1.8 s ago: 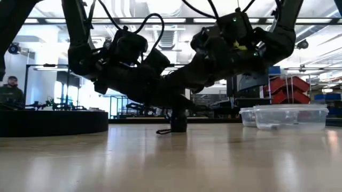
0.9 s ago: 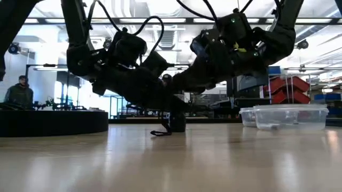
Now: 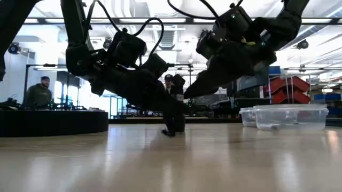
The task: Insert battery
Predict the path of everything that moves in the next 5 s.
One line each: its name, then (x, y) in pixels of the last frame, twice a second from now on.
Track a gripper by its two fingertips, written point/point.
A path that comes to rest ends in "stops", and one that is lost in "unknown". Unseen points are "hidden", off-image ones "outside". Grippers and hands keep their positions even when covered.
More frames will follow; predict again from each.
black flashlight body with wrist strap: (177, 109) (175, 109) (172, 109) (170, 108) (165, 108) (164, 108) (158, 108) (155, 108) stops
black flashlight tail cap: (178, 81) (175, 79) (173, 78) (169, 75) (165, 75) (163, 75) (158, 74) (154, 74) stops
left gripper: (188, 111)/(181, 106) (188, 111)/(179, 106) (187, 112)/(178, 106) (185, 110)/(176, 104) (175, 110)/(181, 109) (170, 112)/(181, 111) (154, 115)/(176, 115) (152, 120)/(173, 118) (159, 126)/(171, 122) (166, 131)/(169, 125) (166, 132)/(169, 125)
right gripper: (184, 97)/(196, 80) (183, 87)/(185, 74) (182, 77)/(174, 68) (174, 69)/(164, 63) (171, 74)/(160, 66) (171, 81)/(158, 70) (168, 80)/(154, 68) (164, 78)/(151, 68) (161, 78)/(148, 70) (158, 78)/(146, 72) (156, 78)/(145, 71)

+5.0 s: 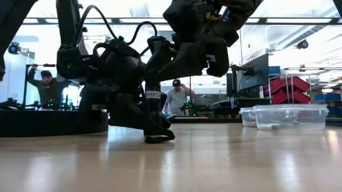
black flashlight tail cap: (152, 75) (153, 74) (153, 74) (153, 74) (154, 68) (155, 55) (153, 60) (151, 66) (152, 69) (152, 72) (153, 73)
left gripper: (166, 132)/(169, 125) (167, 132)/(170, 125) (167, 132)/(170, 125) (166, 133)/(170, 127) (166, 133)/(170, 127) (161, 133)/(169, 129) stops
right gripper: (156, 78)/(145, 71) (146, 75)/(144, 69) (146, 75)/(144, 69) (147, 76)/(145, 69) (148, 69)/(147, 63) (149, 56)/(150, 51) (146, 60)/(148, 54) (144, 65)/(147, 59) (145, 68)/(147, 62) (145, 71)/(147, 65) (146, 72)/(148, 67)

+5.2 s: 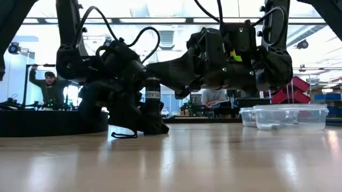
black flashlight body with wrist strap: (153, 108) (153, 107) (152, 107) (151, 108) (149, 108) (148, 108) (149, 108) (150, 107) (149, 107) (145, 108) (146, 108)
black flashlight tail cap: (153, 74) (153, 75) (152, 75) (151, 76) (150, 76) (148, 76) (148, 76) (149, 76) (149, 76) (148, 77) (146, 77)
left gripper: (159, 132)/(168, 130) (159, 131)/(168, 130) (157, 109)/(169, 109) (156, 97)/(165, 97) (153, 94)/(162, 94) (152, 95)/(161, 96) (154, 95)/(162, 96) (158, 96)/(160, 95) (162, 98)/(154, 92) (159, 98)/(149, 91) (159, 99)/(149, 92)
right gripper: (146, 73)/(148, 67) (146, 74)/(149, 69) (145, 74)/(148, 69) (143, 74)/(146, 69) (142, 75)/(145, 69) (139, 76)/(143, 71) (139, 77)/(142, 72) (139, 78)/(143, 72) (141, 78)/(144, 73) (141, 78)/(143, 73) (138, 80)/(139, 75)

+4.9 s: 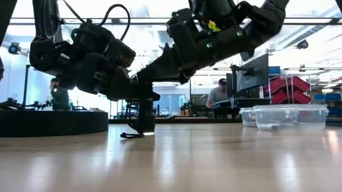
black flashlight body with wrist strap: (146, 108) (146, 108) (147, 108) (148, 108) (150, 108) (153, 108) (155, 108) (156, 108) stops
black flashlight tail cap: (145, 77) (147, 78) (148, 78) (149, 78) (153, 78) (154, 79) (155, 80) stops
left gripper: (159, 98)/(149, 91) (158, 101)/(149, 93) (157, 103)/(149, 94) (157, 104)/(149, 95) (159, 104)/(151, 95) (161, 104)/(151, 96) (162, 105)/(152, 97) (163, 105)/(154, 97) (162, 98)/(153, 93) (154, 98)/(145, 84) (158, 97)/(159, 91)
right gripper: (137, 79)/(139, 75) (141, 80)/(142, 75) (142, 80)/(144, 75) (144, 80)/(147, 75) (148, 80)/(152, 76) (149, 81)/(153, 77) (150, 82)/(155, 79) (150, 84)/(158, 82) (150, 85)/(158, 82) (151, 82)/(159, 81) (151, 82)/(159, 80)

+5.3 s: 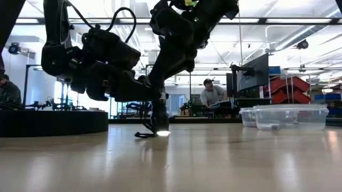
left gripper: (161, 96)/(167, 96) (164, 96)/(168, 96) (169, 98)/(162, 93) (171, 99)/(161, 94) (167, 106)/(152, 88) (158, 94)/(154, 81) (161, 96)/(173, 95) (164, 100)/(171, 98) (172, 103)/(164, 95) (171, 103)/(160, 94) (167, 104)/(158, 92)
right gripper: (151, 82)/(159, 80) (153, 82)/(161, 80) (156, 84)/(165, 82) (158, 85)/(167, 83) (158, 85)/(167, 83) (156, 85)/(165, 83) (155, 85)/(164, 83) (153, 85)/(163, 83) (157, 85)/(166, 83) stops

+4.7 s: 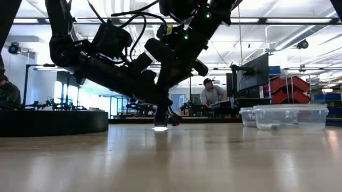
black flashlight body with wrist strap: (162, 106) (158, 108) (154, 109) (152, 110) (152, 110) (151, 110) (150, 110) (144, 111) (140, 112) (139, 111) (142, 110)
black flashlight tail cap: (164, 83) (161, 84) (159, 86) (157, 86) (157, 86) (157, 87) (156, 88) (155, 91) (153, 93) (151, 91) (153, 89)
left gripper: (171, 103)/(159, 93) (165, 104)/(157, 92) (158, 102)/(154, 89) (153, 98)/(158, 93) (155, 98)/(161, 96) (156, 99)/(157, 94) (158, 100)/(151, 93) (153, 99)/(146, 89) (147, 99)/(144, 87) (145, 102)/(147, 92) (150, 101)/(148, 95)
right gripper: (159, 86)/(167, 85) (157, 86)/(165, 85) (155, 87)/(163, 85) (152, 87)/(161, 85) (152, 87)/(161, 86) (152, 88)/(161, 87) (152, 88)/(160, 89) (151, 92)/(159, 94) (148, 95)/(156, 96) (146, 93)/(154, 94) (148, 91)/(156, 91)

